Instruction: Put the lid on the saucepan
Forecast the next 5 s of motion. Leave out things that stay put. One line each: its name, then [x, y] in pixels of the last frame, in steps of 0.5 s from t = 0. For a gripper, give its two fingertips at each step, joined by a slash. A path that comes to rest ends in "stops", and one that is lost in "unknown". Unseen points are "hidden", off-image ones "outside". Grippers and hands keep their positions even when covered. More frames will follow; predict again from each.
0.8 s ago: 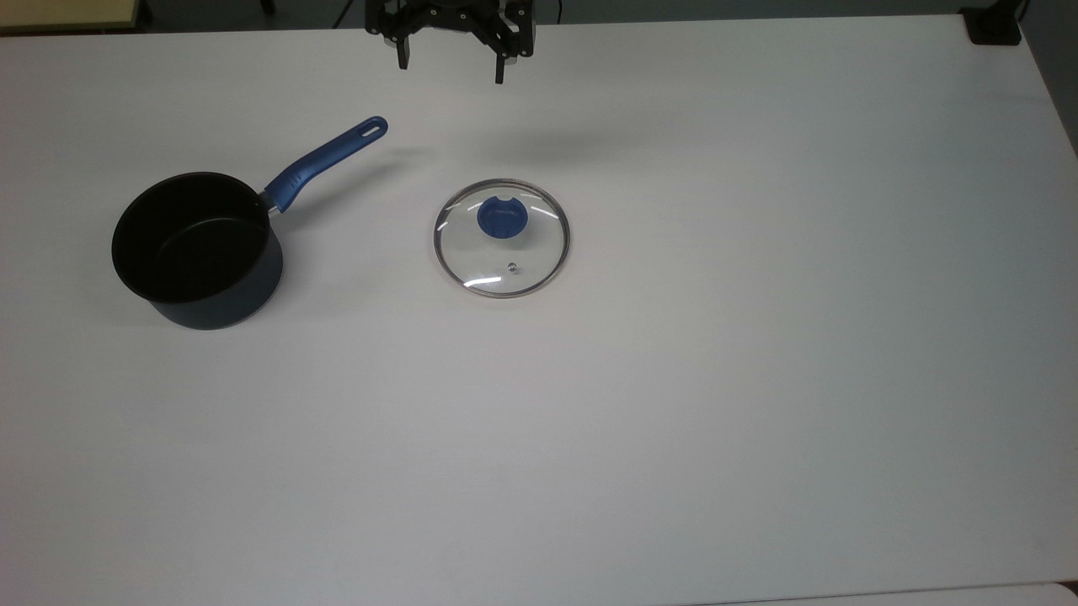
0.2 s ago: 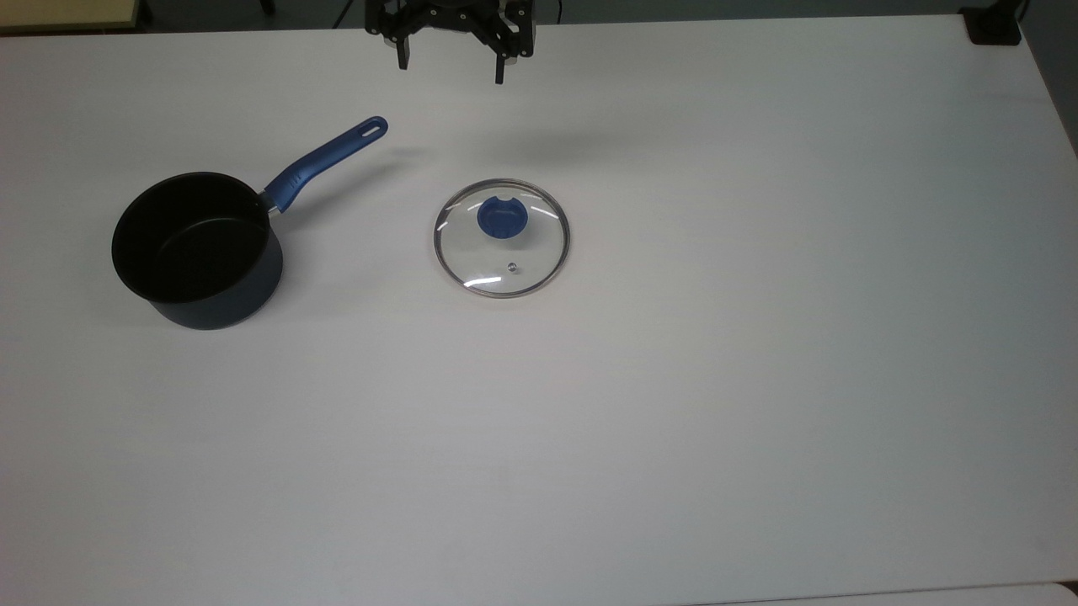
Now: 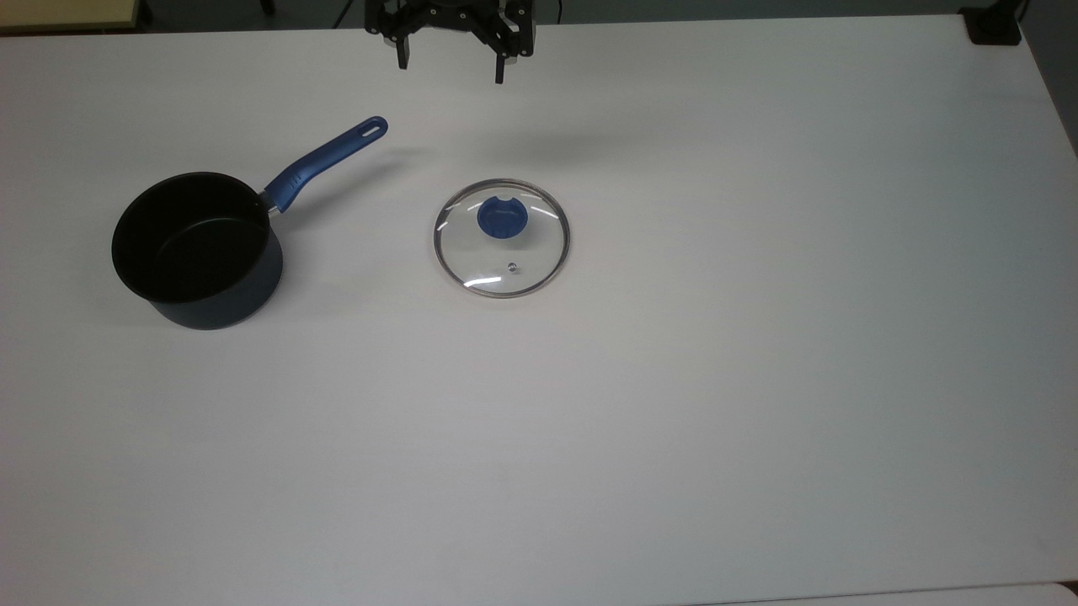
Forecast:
gripper: [408, 64]/[495, 77] [408, 49]/[492, 70] [417, 57]/[489, 98] [442, 69]/[485, 133] [491, 119]/[499, 186] [510, 160]/[502, 222] [515, 192]/[505, 252] [515, 199]/[504, 254] [512, 201]/[499, 253] [506, 211]/[496, 249] [505, 212]/[496, 250]

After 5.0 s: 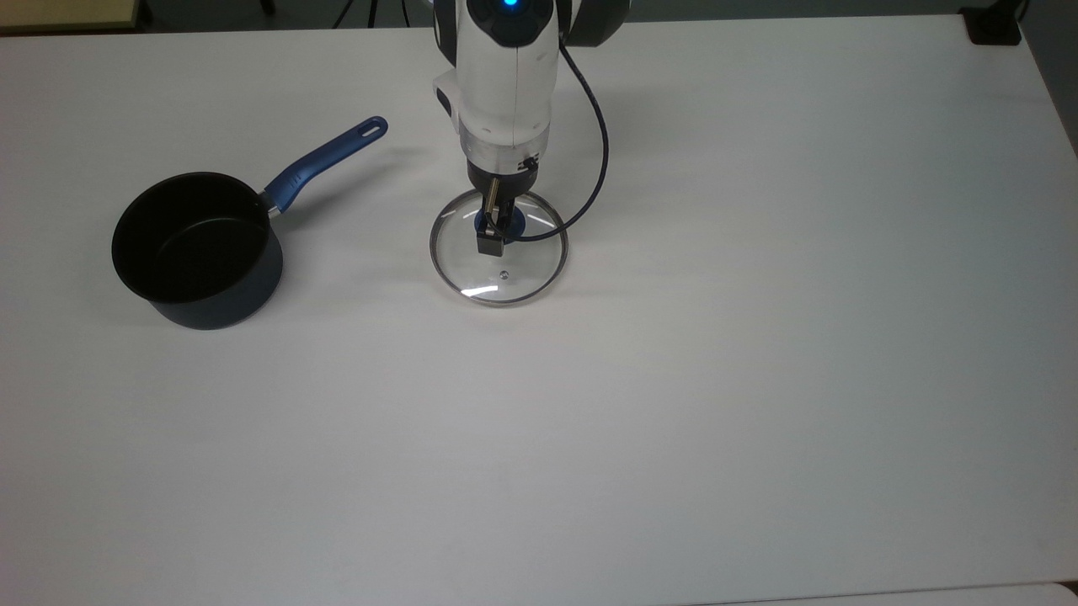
glass lid with blue knob: [499, 244] [499, 244] [430, 250] [344, 235] [264, 216] [233, 219] [218, 230] [208, 236] [203, 239] stops
gripper: [505, 212]/[496, 250] [502, 207]/[497, 248] [449, 212]/[462, 253] [321, 191]/[354, 226] [229, 190]/[271, 214] [207, 191]/[248, 214] [193, 204]/[230, 228] [179, 210]/[215, 235] [171, 208]/[215, 239] [155, 200]/[211, 239] [214, 159]/[284, 192]

